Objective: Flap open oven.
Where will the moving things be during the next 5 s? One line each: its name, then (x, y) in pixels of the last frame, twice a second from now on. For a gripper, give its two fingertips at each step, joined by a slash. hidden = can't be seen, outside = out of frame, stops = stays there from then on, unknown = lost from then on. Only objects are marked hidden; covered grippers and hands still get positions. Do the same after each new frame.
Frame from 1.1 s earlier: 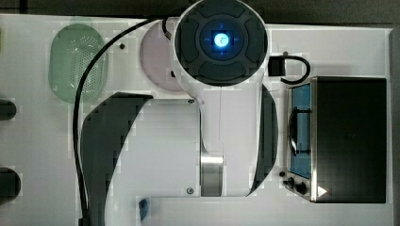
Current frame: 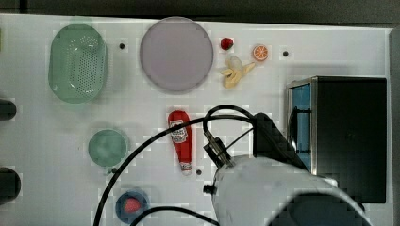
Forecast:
blue oven door with black handle: (300, 129) (300, 129) (300, 129) (300, 129) (300, 129) (300, 129) (299, 129) (297, 129) (283, 129) (268, 129) (266, 129)
gripper: (235, 179)/(223, 162) (256, 179)/(245, 167) (317, 170)/(303, 162) (336, 143)/(323, 140) (319, 134)/(308, 133) (312, 135)/(302, 135) (312, 135)/(302, 134) (297, 134)/(286, 134) (270, 129)/(261, 131) (247, 134)/(239, 135) (244, 132)/(237, 132)

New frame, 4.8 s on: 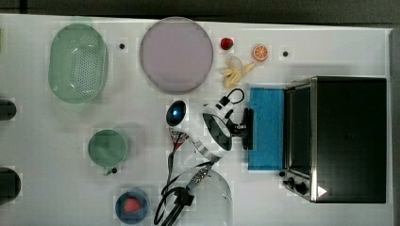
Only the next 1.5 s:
gripper: (245, 133)/(238, 133) (235, 125)/(227, 122) (230, 107)/(221, 99) (246, 126)/(234, 114)

